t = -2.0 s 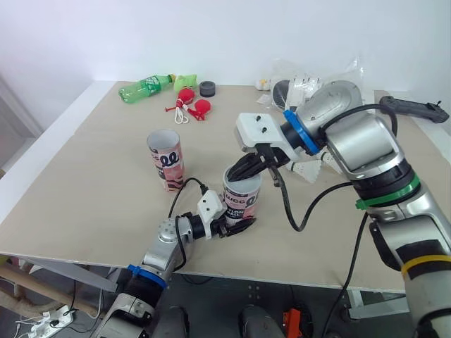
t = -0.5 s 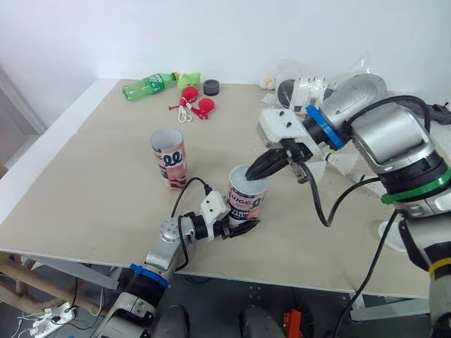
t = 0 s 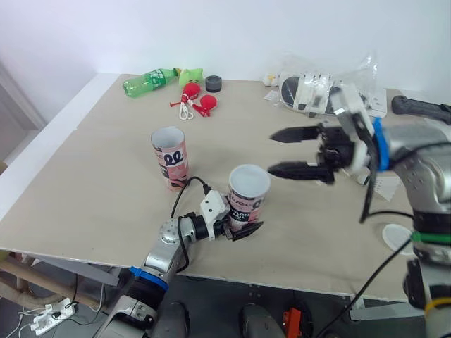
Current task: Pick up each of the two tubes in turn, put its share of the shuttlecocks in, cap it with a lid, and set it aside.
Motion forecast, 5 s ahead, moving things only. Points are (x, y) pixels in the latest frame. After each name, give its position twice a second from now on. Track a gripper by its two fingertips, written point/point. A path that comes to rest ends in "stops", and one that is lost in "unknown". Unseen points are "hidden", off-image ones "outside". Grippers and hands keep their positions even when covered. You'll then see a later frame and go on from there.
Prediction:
pink shuttlecock tube with black label: (247, 196) (242, 196) (242, 196) (237, 195) (250, 181) (296, 154) (342, 127) (382, 125) (411, 161) (441, 197) (448, 197)
white round lid: (249, 180) (245, 180) (245, 180) (239, 178) (254, 162) (307, 130) (359, 97) (391, 77) hidden hidden hidden
left gripper: (238, 197)/(264, 223) (231, 196)/(253, 223) (223, 205)/(238, 233) (206, 211)/(221, 239) (206, 207)/(221, 235) (217, 195)/(233, 223) (227, 183)/(246, 210) (241, 175)/(261, 203) (260, 174)/(281, 203) (279, 173)/(301, 203) (282, 171)/(304, 202)
right gripper: (269, 138)/(267, 170) (272, 190)/(262, 219) (254, 203)/(240, 230) (243, 203)/(226, 227) (250, 191)/(231, 212) (286, 164)/(262, 181) (322, 137)/(294, 151) (360, 132)/(330, 143) (399, 159)/(372, 168) (438, 186)/(413, 194) (448, 189)/(424, 195)

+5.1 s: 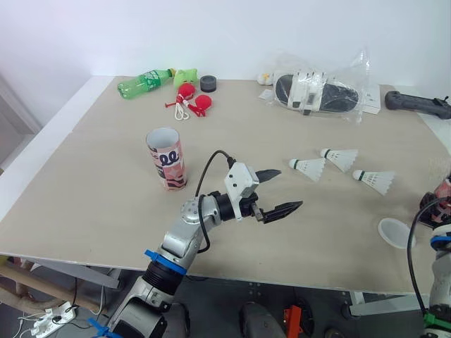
pink shuttlecock tube with black label: (448, 195) (448, 208) stops
pink shuttlecock tube: (168, 158) (168, 158) (168, 158) (168, 158) (168, 158) (168, 158) (168, 158) (168, 158) (169, 154) (171, 153) (180, 155)
left gripper: (282, 171)/(304, 201) (285, 173)/(304, 205) (286, 173)/(306, 204) (285, 173)/(305, 204) (259, 178)/(280, 207) (198, 187)/(223, 205) (138, 189)/(170, 192) (156, 175)/(187, 179) (160, 167)/(191, 170) (163, 164)/(193, 168) (170, 167)/(196, 177)
right gripper: (448, 189)/(425, 194) (450, 201)/(427, 207) (450, 198)/(428, 203) (450, 195)/(425, 203) (395, 180)/(368, 197) (296, 166)/(280, 192) (254, 173)/(249, 206) (252, 170)/(245, 202) (251, 169)/(243, 202) (253, 168)/(244, 201) (269, 162)/(258, 192)

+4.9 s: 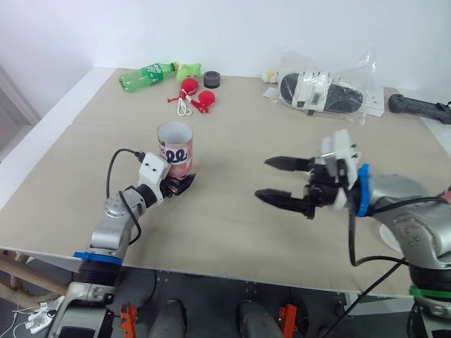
pink shuttlecock tube: (176, 153) (193, 165) (211, 178) (217, 181) (219, 182) (220, 183) (222, 183) (224, 183) (227, 184) stops
white shuttlecock: hidden hidden (309, 169) (308, 168) (301, 153) (292, 131) hidden hidden hidden hidden hidden
left gripper: (168, 165)/(196, 173) (181, 174)/(199, 190) (194, 183)/(202, 207) (199, 185)/(204, 212) (200, 186)/(205, 212) (202, 187)/(207, 213) (203, 187)/(209, 213) (205, 188)/(211, 214) (207, 189)/(213, 215) stops
right gripper: (264, 161)/(254, 193) (292, 163)/(275, 186) (321, 164)/(297, 179) (318, 164)/(298, 173) (301, 154)/(293, 158) (306, 142)/(298, 146) (346, 153)/(329, 160) (386, 165)/(359, 173) (404, 174)/(373, 183) (388, 177)/(362, 185) (370, 176)/(355, 183)

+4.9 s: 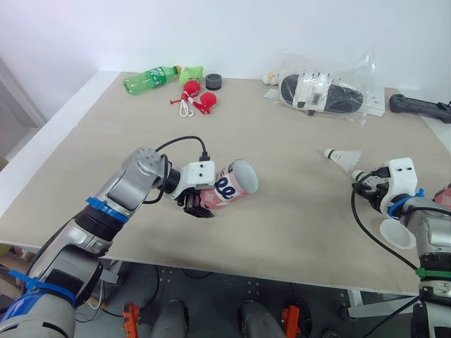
white shuttlecock: (372, 181) (365, 176) (314, 176) (264, 177) (242, 180) (241, 180) (241, 180) (241, 180) (241, 180) (242, 180) hidden
white shuttlecock: (342, 159) (342, 159) hidden hidden (347, 159) (346, 158) (338, 153) (325, 147) (287, 161) (261, 172) (250, 181)
right gripper: (369, 177)/(353, 184) (362, 171)/(354, 180) (317, 160)/(310, 184) (271, 149)/(266, 187) (366, 120)/(335, 139) (352, 147)/(325, 161) (337, 152)/(320, 161) (321, 148)/(314, 151) (284, 167)/(280, 171) (264, 175)/(258, 187) (255, 159)/(255, 197)

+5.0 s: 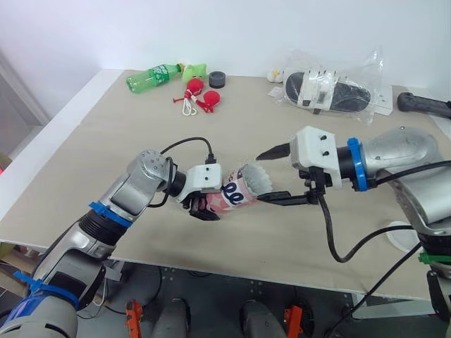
pink shuttlecock tube: (235, 189) (234, 188) (231, 187) (234, 185) (238, 184) (246, 184) (254, 184) stops
white round lid: (403, 236) (403, 236) hidden hidden (403, 236) (402, 234) (401, 233) (401, 233) (400, 233) (346, 190) (296, 154)
white shuttlecock: (250, 181) (247, 181) hidden hidden (246, 177) (251, 176) (256, 174) (257, 174) stops
left gripper: (215, 192)/(221, 219) (214, 192)/(221, 218) (212, 191)/(219, 218) (215, 190)/(223, 216) (220, 190)/(230, 215) (233, 191)/(248, 213) (245, 192)/(266, 212) (247, 192)/(269, 211) stops
right gripper: (255, 158)/(256, 198) (247, 174)/(247, 178) (231, 182)/(232, 187) (254, 171)/(255, 175) (283, 164)/(283, 171) (335, 177)/(337, 195) (388, 190)/(391, 219) (394, 203)/(395, 224) (389, 217)/(388, 224) (340, 172)/(338, 177) (293, 133)/(291, 139)

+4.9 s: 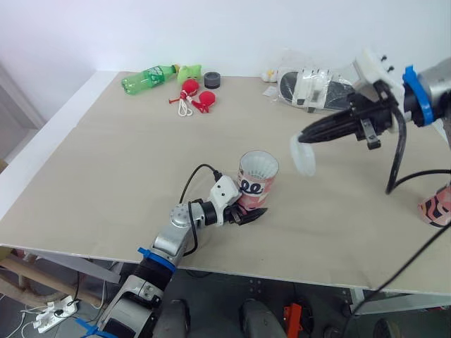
white round lid: (303, 155) (270, 149) (262, 153) (267, 154) (267, 157) (266, 161) (265, 164) stops
right gripper: (300, 135)/(298, 140) (264, 126)/(263, 133) (255, 133)/(254, 140) (259, 134)/(259, 140) (259, 138)/(260, 144) (258, 144)/(259, 151) (256, 144)/(258, 151) (253, 135)/(255, 143) (250, 136)/(253, 143) (252, 166)/(254, 171) (252, 168)/(254, 173)

